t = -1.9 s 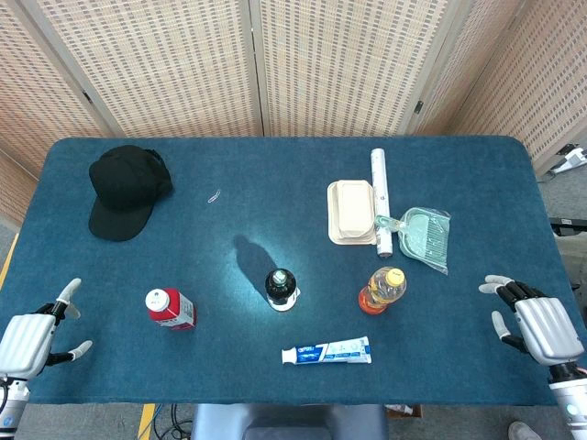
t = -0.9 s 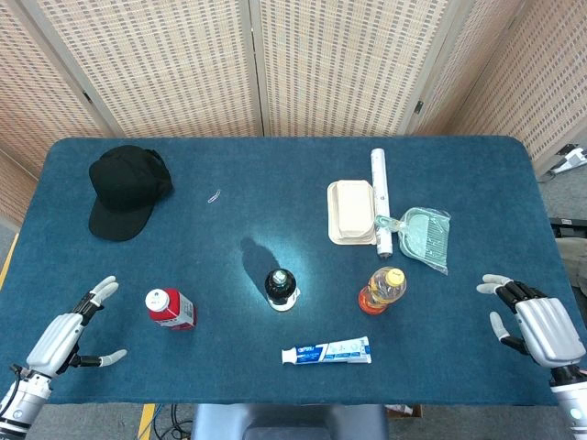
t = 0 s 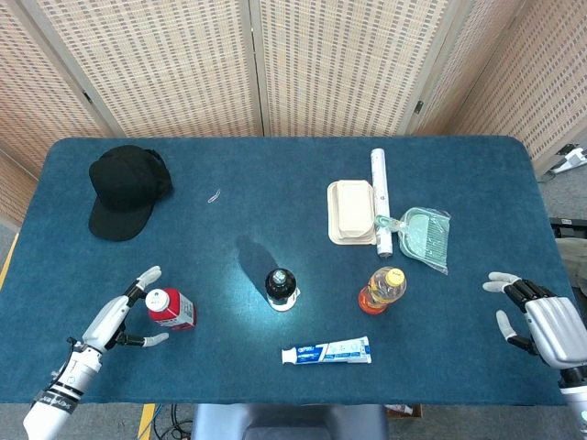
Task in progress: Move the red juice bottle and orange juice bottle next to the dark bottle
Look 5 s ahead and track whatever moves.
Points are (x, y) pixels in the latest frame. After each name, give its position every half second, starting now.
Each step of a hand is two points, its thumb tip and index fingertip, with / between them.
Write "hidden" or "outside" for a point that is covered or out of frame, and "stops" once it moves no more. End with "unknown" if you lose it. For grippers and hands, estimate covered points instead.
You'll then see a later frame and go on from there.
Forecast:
red juice bottle with white cap: (171, 309) (171, 309) (171, 311) (176, 305) (187, 295) (201, 292) (212, 289) (216, 286) stops
left robot hand: (168, 335)/(159, 268) (179, 331)/(171, 270) (182, 327)/(176, 280) (187, 319)/(182, 276) (198, 308)/(194, 265) (212, 306)/(210, 263) (224, 303)/(221, 260) (227, 299)/(226, 256) (228, 302)/(228, 253) (224, 306)/(222, 247) (201, 315)/(195, 248)

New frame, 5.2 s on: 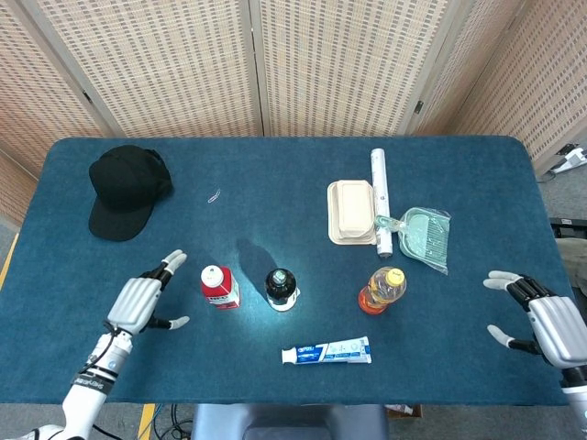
orange juice bottle with yellow cap: (382, 291) (382, 291) (382, 291) (382, 291) (382, 291) (382, 291) (376, 289) (360, 287) (348, 287) (346, 289) (343, 289)
left robot hand: (188, 319)/(181, 251) (137, 340)/(134, 275) (105, 361)/(102, 294) (93, 357)/(84, 292) (92, 357)/(82, 292) stops
right robot hand: (489, 327)/(484, 282) (464, 326)/(467, 267) (435, 317)/(438, 257) (407, 313)/(404, 256) (388, 311)/(381, 256) (380, 306)/(374, 258) (372, 302)/(368, 267) (357, 302)/(351, 267) (345, 302)/(339, 267) (346, 306)/(338, 265) (367, 307)/(358, 246)

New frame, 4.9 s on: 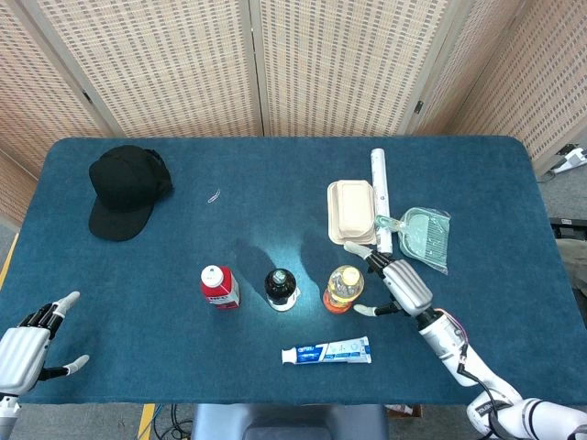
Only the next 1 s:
right robot hand: (354, 307)/(345, 246) (419, 309)/(409, 246) (480, 329)/(482, 262)

